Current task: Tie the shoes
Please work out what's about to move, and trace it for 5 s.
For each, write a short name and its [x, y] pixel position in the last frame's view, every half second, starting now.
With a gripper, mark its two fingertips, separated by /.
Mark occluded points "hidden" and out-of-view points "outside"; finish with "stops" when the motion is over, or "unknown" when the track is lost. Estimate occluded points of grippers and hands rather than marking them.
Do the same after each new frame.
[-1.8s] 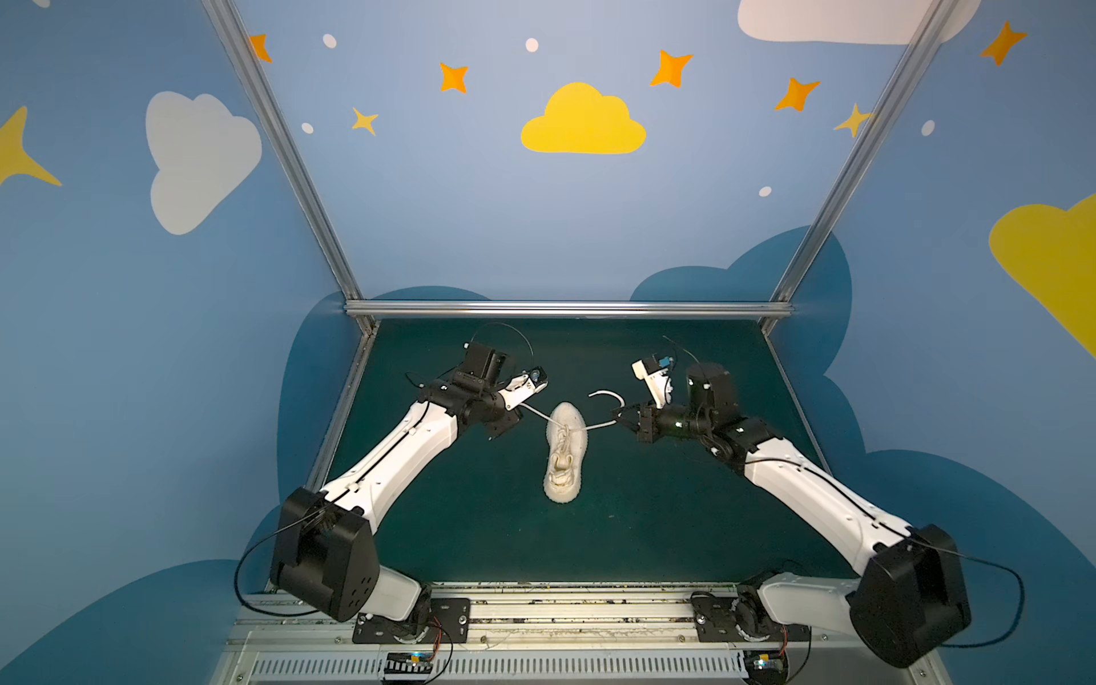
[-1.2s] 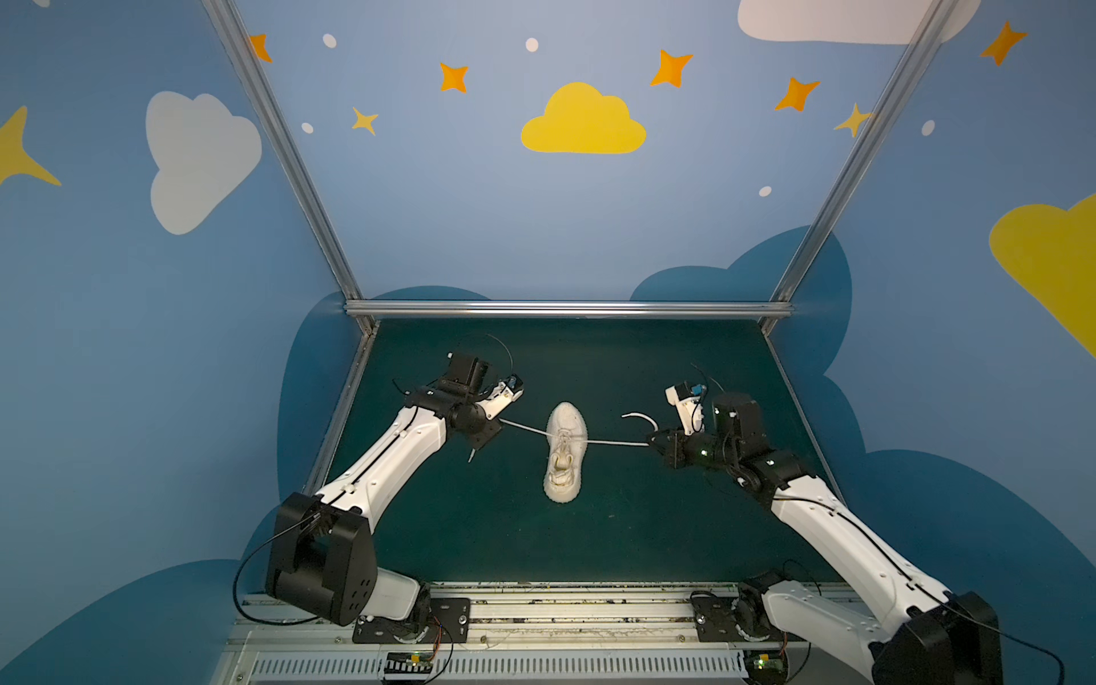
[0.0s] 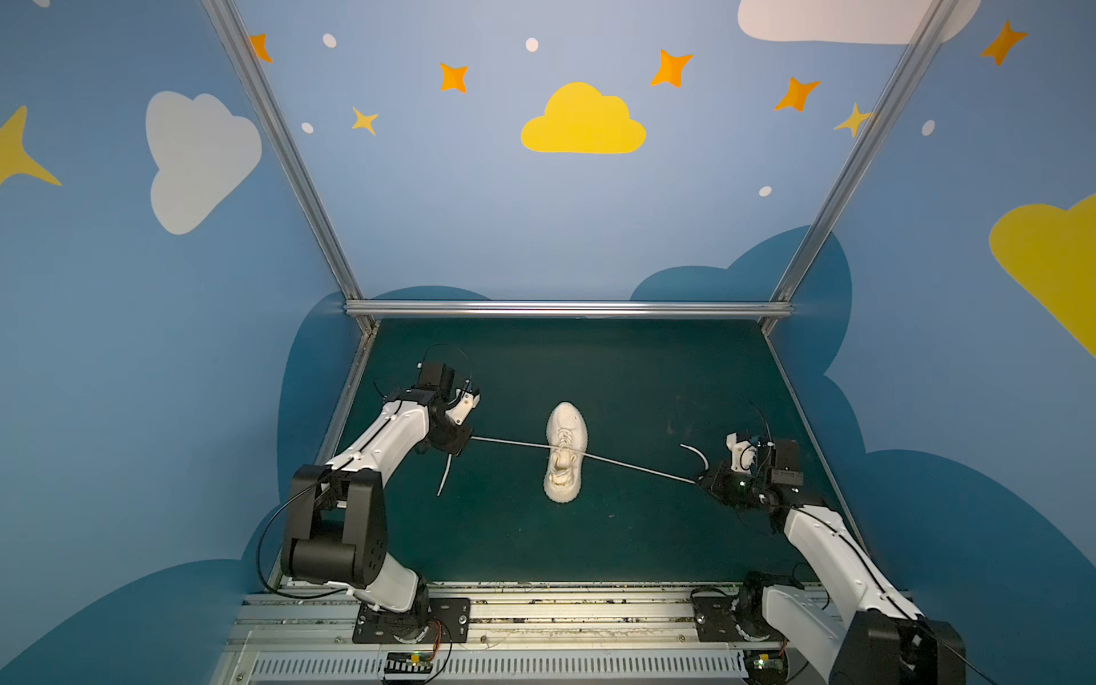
white shoelace: [575, 456] [570, 452] [564, 449] [557, 445] [548, 440] [541, 436] [535, 434] [540, 439] stops
left gripper: [469, 442]/[468, 438] [473, 446]/[472, 443] [477, 450]/[476, 447] [480, 454]/[480, 450] [482, 454]/[482, 450] [484, 454]/[484, 450] [485, 454]/[485, 450] [486, 454]/[486, 450] [488, 455]/[489, 448] [496, 460]/[501, 445] [510, 464]/[517, 447]
right gripper: [697, 483]/[699, 478] [671, 465]/[672, 461] [644, 447]/[645, 444] [610, 431]/[610, 427] [577, 421]/[577, 417] [554, 412]/[553, 408] [535, 406]/[533, 402] [528, 414]/[524, 409] [530, 415]/[522, 409] [548, 408]/[536, 403] [570, 409]/[558, 405]

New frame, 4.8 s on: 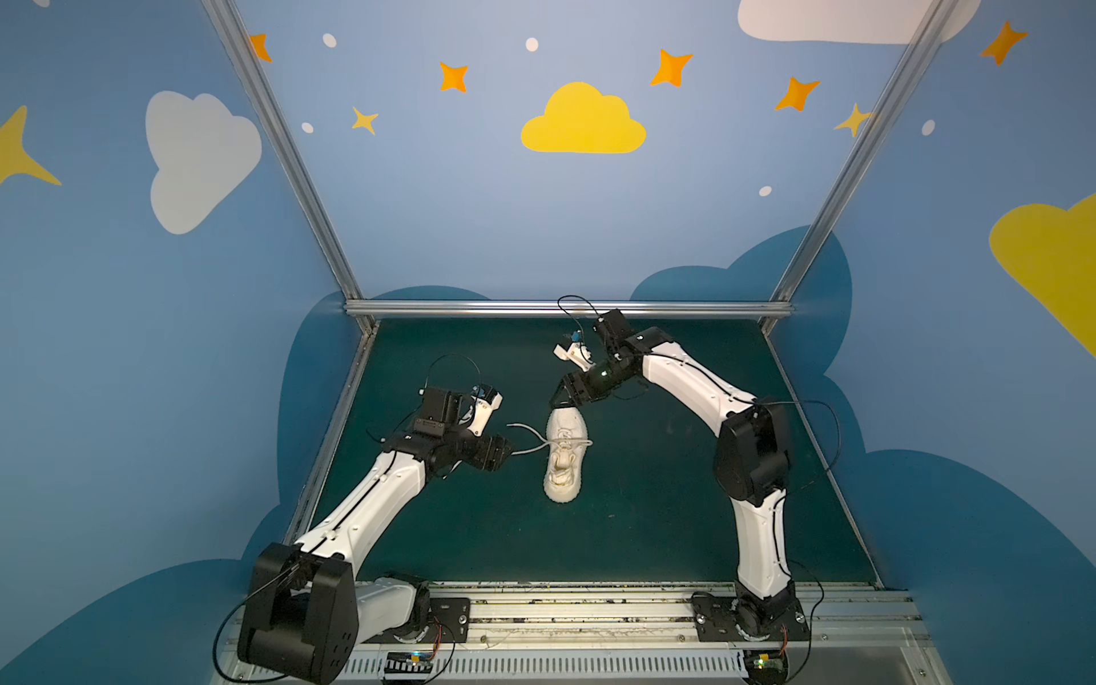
left gripper: [505, 464]/[512, 447] [517, 463]/[523, 448] [529, 463]/[534, 450] [539, 457]/[543, 447] [545, 445]/[548, 440] [553, 440]/[555, 437] [557, 440]/[559, 437] [558, 440]/[559, 437] [556, 438]/[558, 433] [550, 432]/[554, 425] [545, 437]/[550, 428]
right gripper: [562, 408]/[550, 404] [581, 410]/[569, 407] [601, 413]/[589, 409] [613, 416]/[601, 412] [614, 418]/[602, 415] [596, 423]/[585, 418] [580, 424]/[570, 419] [574, 423]/[565, 418] [572, 423]/[564, 419] [575, 424]/[569, 420] [575, 428]/[574, 425]

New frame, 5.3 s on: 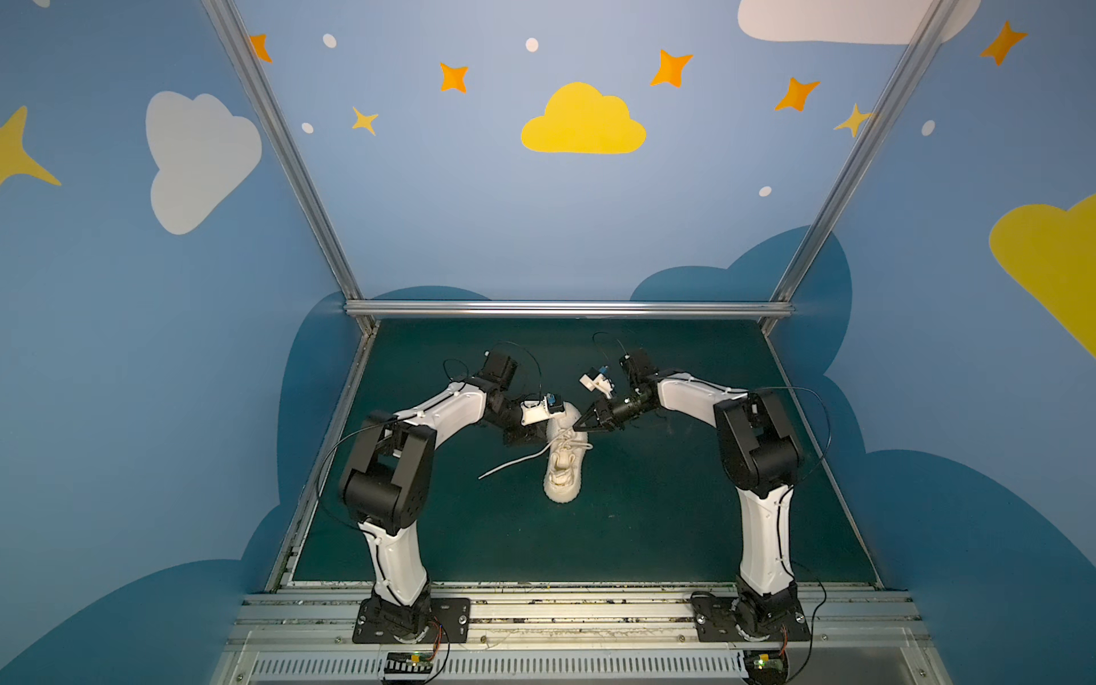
left gripper: [545, 440]/[548, 433] [545, 438]/[548, 433] [547, 438]/[549, 435] [549, 437]/[551, 434] [555, 437]/[556, 434] [561, 438]/[563, 435] [567, 441]/[568, 438] [572, 445]/[573, 442] stops
right gripper: [575, 430]/[574, 426] [577, 432]/[575, 428] [576, 427]/[574, 424] [575, 424]/[574, 420] [574, 421]/[572, 418] [571, 419]/[570, 415] [577, 420]/[575, 417] [588, 425]/[586, 421] [591, 434]/[589, 429] [589, 446]/[585, 438] [587, 451]/[583, 442]

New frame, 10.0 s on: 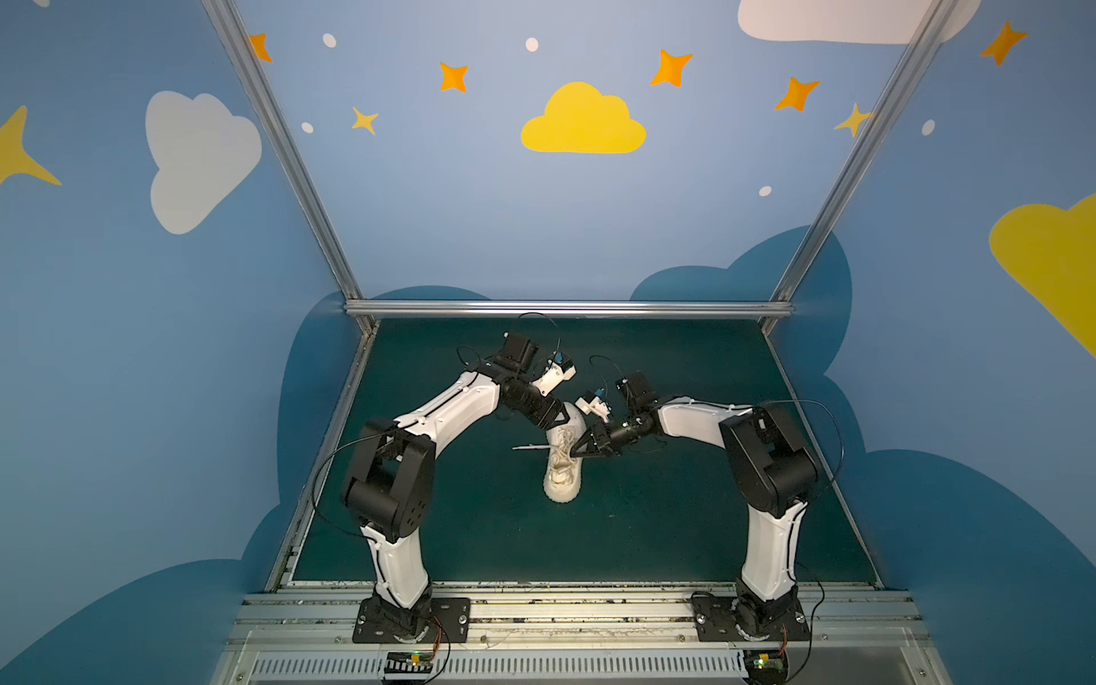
left gripper: [557, 432]/[569, 420] [560, 437]/[574, 425] [565, 438]/[577, 426] [570, 440]/[582, 430] [574, 438]/[582, 432] [573, 435]/[577, 431] [568, 430]/[571, 427] [563, 425]/[565, 422] [556, 419]/[557, 416] [546, 411]/[548, 408] [542, 408]/[544, 404]
right gripper: [572, 456]/[570, 452] [572, 457]/[570, 454] [572, 457]/[570, 454] [572, 457]/[570, 454] [572, 457]/[570, 454] [572, 457]/[571, 454] [577, 457]/[575, 454] [581, 457]/[580, 454] [587, 460]/[586, 457] [594, 466]/[593, 463] [597, 469]/[596, 465]

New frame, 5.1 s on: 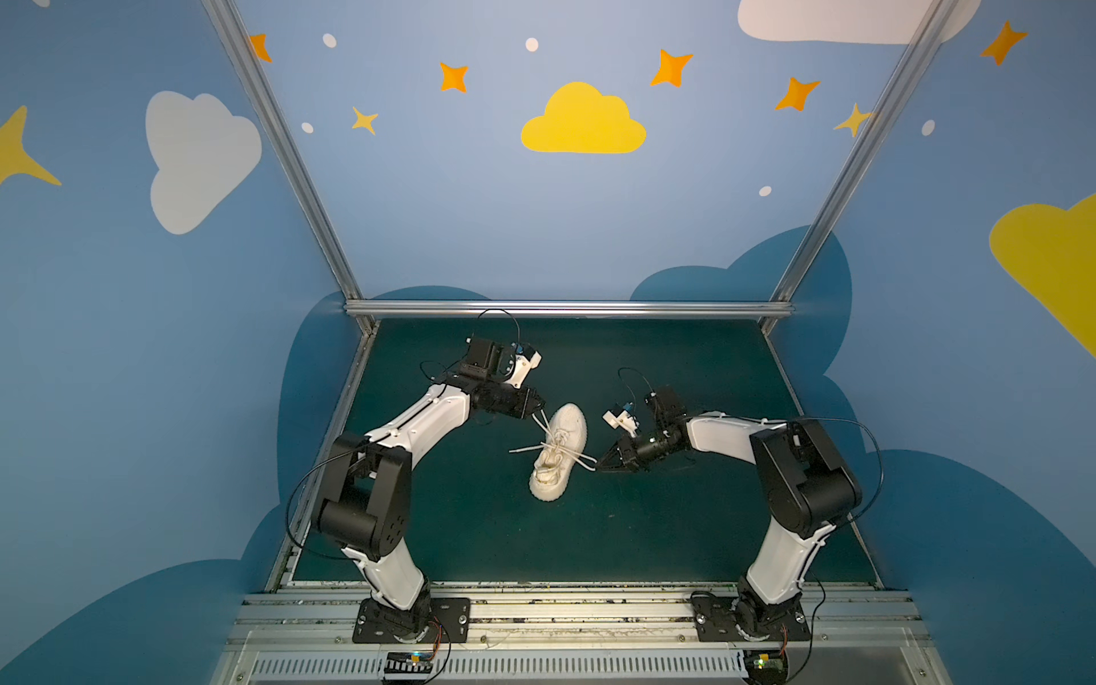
left gripper: [541, 408]/[543, 404] [539, 414]/[545, 402] [534, 425]/[542, 410] [541, 443]/[547, 430] [545, 448]/[548, 439] [543, 446]/[545, 441] [522, 441]/[522, 437] [510, 442]/[512, 434] [526, 440]/[531, 427] [549, 441]/[556, 428] [557, 438]/[562, 430]
right gripper: [598, 469]/[596, 466] [606, 470]/[600, 464] [604, 465]/[596, 458] [578, 450]/[572, 446] [562, 444]/[559, 441] [557, 448]/[555, 445] [557, 450]/[555, 447] [558, 450]/[556, 446] [565, 448]/[562, 443] [584, 446]/[578, 441] [592, 445]/[586, 441]

